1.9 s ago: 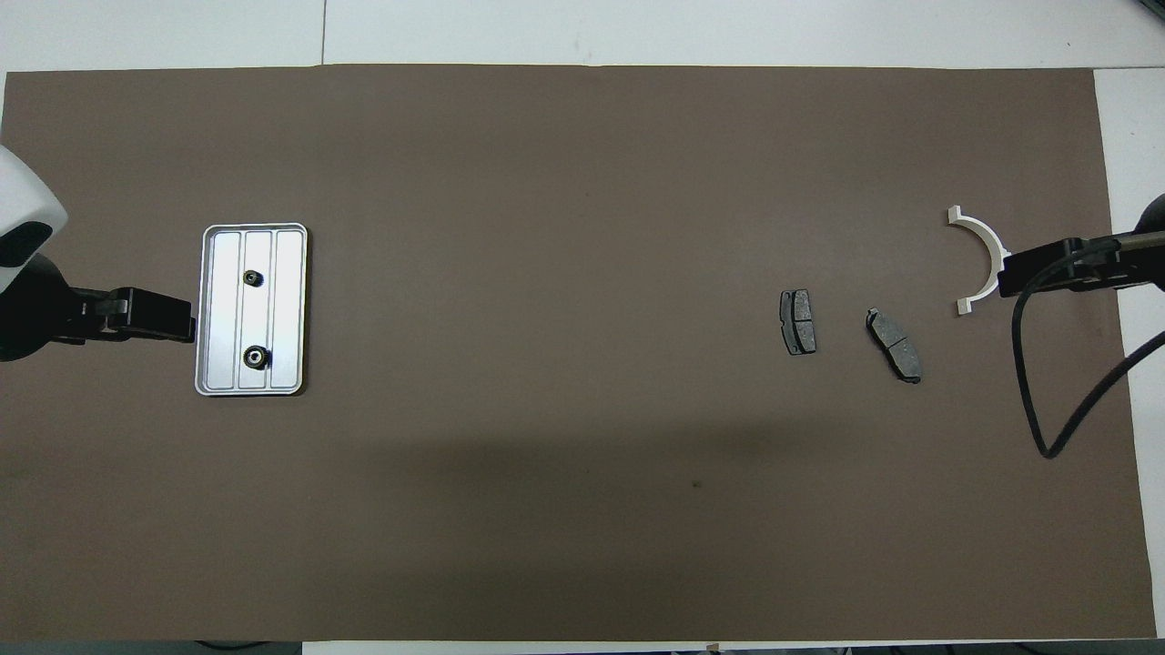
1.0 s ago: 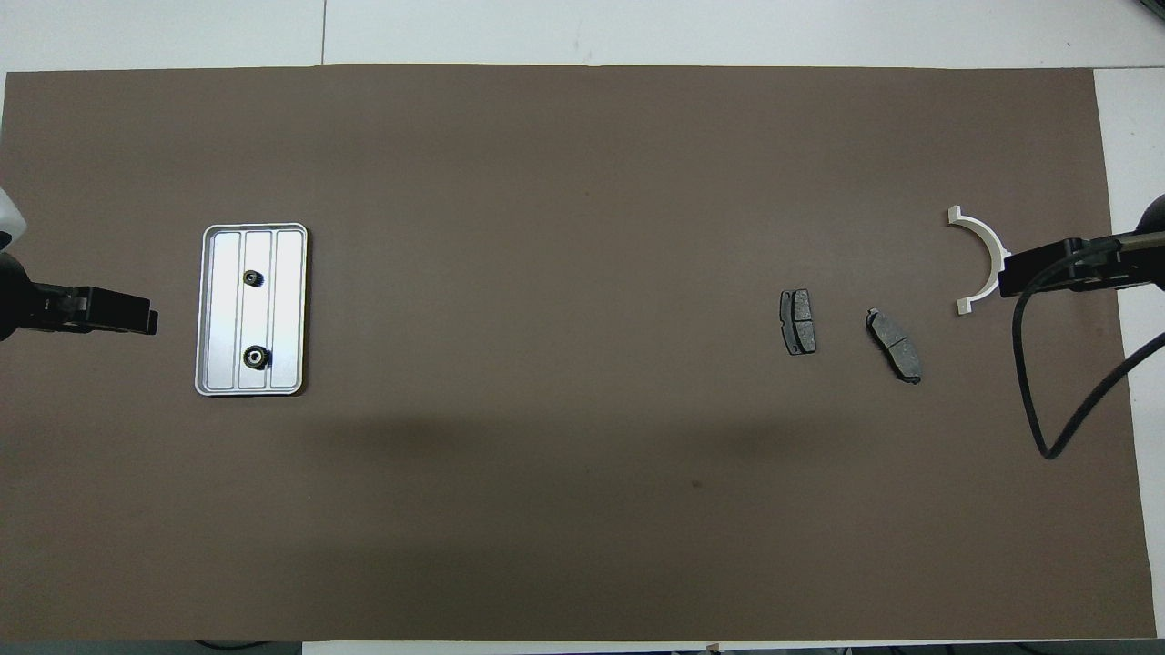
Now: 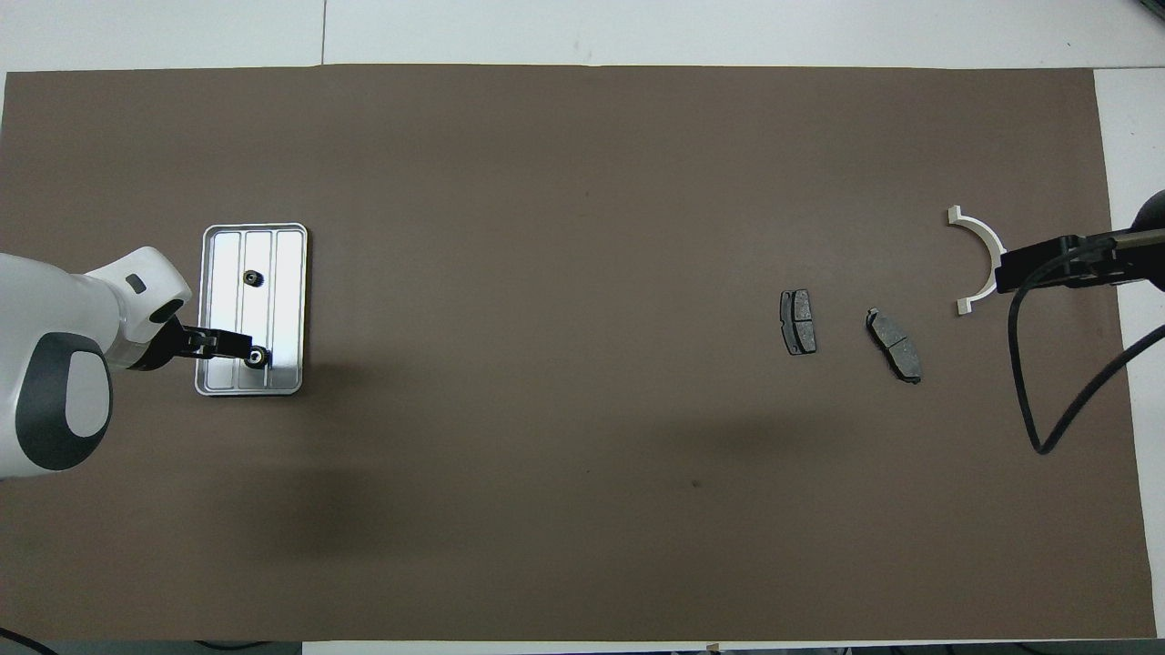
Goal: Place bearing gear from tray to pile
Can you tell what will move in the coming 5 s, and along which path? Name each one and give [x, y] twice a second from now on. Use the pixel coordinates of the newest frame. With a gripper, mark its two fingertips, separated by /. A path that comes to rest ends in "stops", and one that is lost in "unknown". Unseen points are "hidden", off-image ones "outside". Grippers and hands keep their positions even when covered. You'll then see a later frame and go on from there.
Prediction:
larger black bearing gear: [257, 357] [257, 357] [257, 357] [257, 357] [257, 357] [257, 357] [257, 357] [258, 353] [290, 322] [481, 309] hidden
robot's left gripper: [241, 347]/[173, 345] [257, 355]/[191, 353] [263, 355]/[197, 354] [275, 354]/[213, 352] [268, 354]/[227, 353] [266, 354]/[232, 353] [266, 354]/[233, 354] [265, 355]/[238, 355] [283, 311]/[258, 314] [476, 326]/[452, 334] [552, 335]/[530, 345]
robot's right gripper: [1111, 272]/[1005, 280] [1060, 254]/[963, 258] [1009, 254]/[923, 251] [956, 245]/[878, 236] [936, 245]/[861, 236] [929, 245]/[854, 237] [929, 240]/[854, 232] [930, 240]/[854, 232] [934, 238]/[859, 229] [963, 236]/[887, 227] [964, 237]/[889, 228]

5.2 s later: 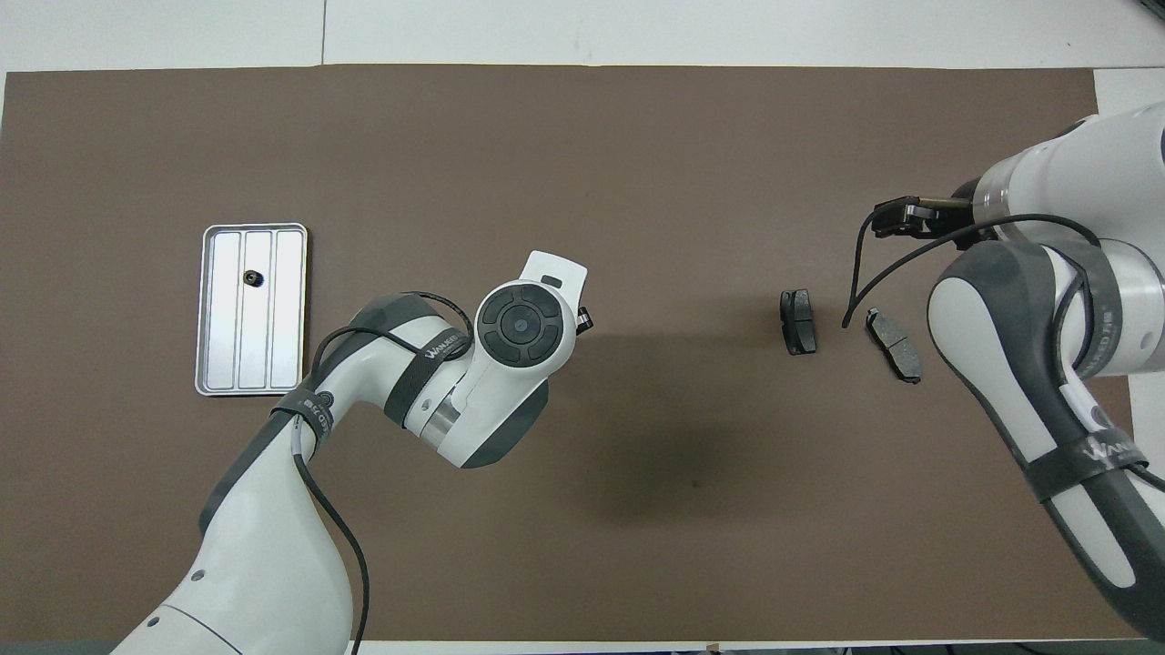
smaller black bearing gear: [253, 278] [253, 278] hidden [253, 278] [253, 278] [253, 278] [253, 278] [249, 273] [238, 261] [229, 252] [242, 255]
robot's left gripper: [552, 335]/[531, 345] [555, 335]/[523, 351] [488, 278]/[427, 299] [311, 261]/[242, 265] [280, 277]/[214, 280] [271, 276]/[208, 277] [271, 274]/[215, 274] [259, 274]/[243, 275] [239, 262]/[223, 262] [234, 256]/[217, 257] [254, 259]/[237, 260]
robot's right gripper: [957, 239]/[882, 228] [947, 241]/[872, 230] [946, 243]/[871, 231] [889, 256]/[816, 236] [756, 293]/[691, 259] [652, 328]/[593, 289] [597, 336]/[538, 301] [572, 324]/[516, 290] [561, 343]/[506, 310] [570, 364]/[515, 334] [574, 373]/[520, 344]

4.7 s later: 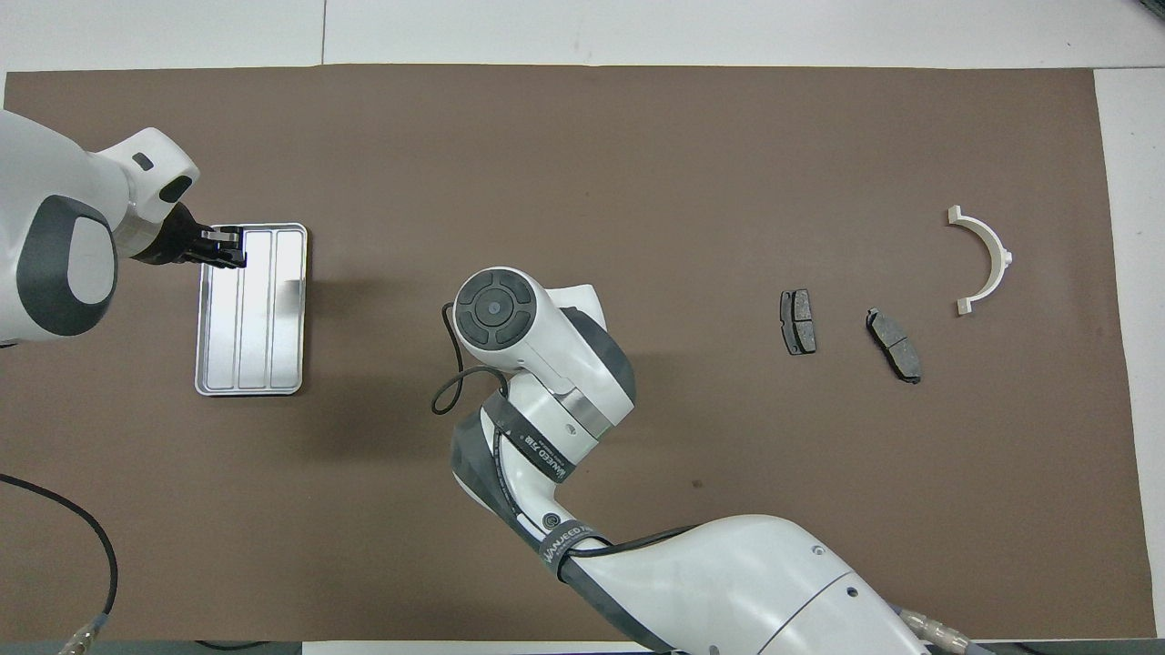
smaller black bearing gear: [233, 253] [249, 257] [249, 257] [251, 257] [264, 255] [318, 252] hidden hidden hidden [581, 386] [581, 386]
robot's left gripper: [241, 257]/[224, 258] [254, 259]/[238, 260] [253, 257]/[237, 258] [254, 257]/[238, 258] [266, 257]/[250, 258] [317, 255]/[300, 258] [484, 294]/[468, 300] [590, 369]/[575, 376] [586, 379]/[571, 386] [557, 308]/[494, 332] [258, 288]/[163, 298]
robot's right gripper: [572, 370]/[518, 341] [568, 365]/[513, 336] [564, 364]/[515, 336] [563, 356]/[527, 336] [554, 351]/[534, 340] [578, 332]/[557, 321] [772, 223]/[743, 219] [911, 186]/[883, 187] [904, 205]/[880, 205] [892, 210]/[869, 210] [901, 209]/[858, 209]

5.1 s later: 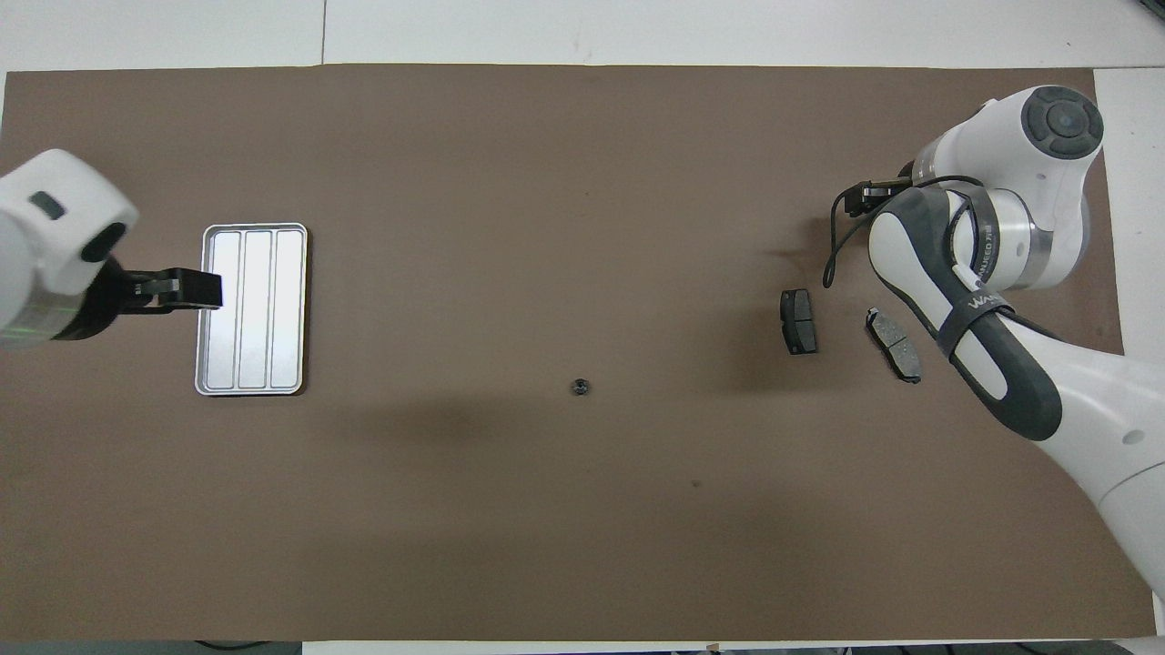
robot's left gripper: [198, 298]/[101, 307] [105, 315]/outside [113, 313]/[5, 322] [123, 313]/[15, 321] [141, 314]/[33, 319] stops
robot's right gripper: [906, 208]/[854, 209] [838, 243]/[766, 232] [665, 342]/[601, 311] [614, 381]/[556, 351] [611, 377]/[556, 349] [604, 384]/[553, 358] [595, 383]/[560, 364] [585, 380]/[567, 370] [587, 380]/[573, 372] [689, 286]/[672, 280] [831, 221]/[814, 220]

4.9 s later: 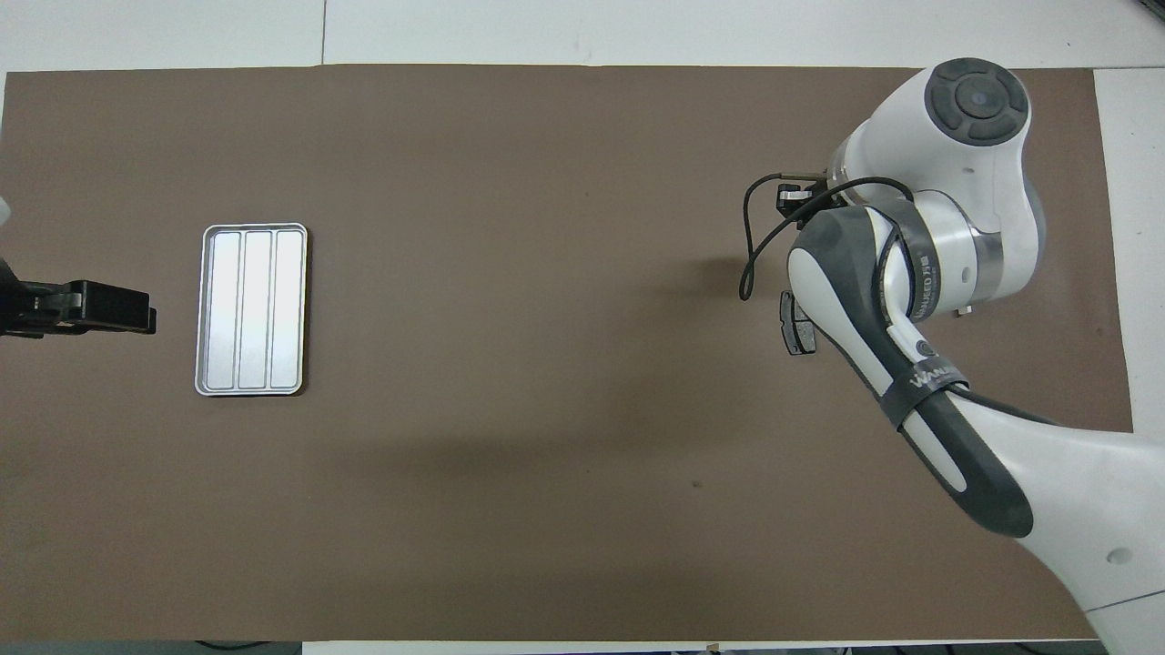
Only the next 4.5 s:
robot's right gripper: [823, 223]/[806, 221] [843, 218]/[827, 217] [835, 217]/[820, 216] [857, 211]/[805, 206] [880, 199]/[817, 191] [927, 197]/[855, 192] [1062, 274]/[963, 273] [1138, 346]/[1026, 348] [1135, 343]/[1024, 345] [1138, 338]/[1027, 339]

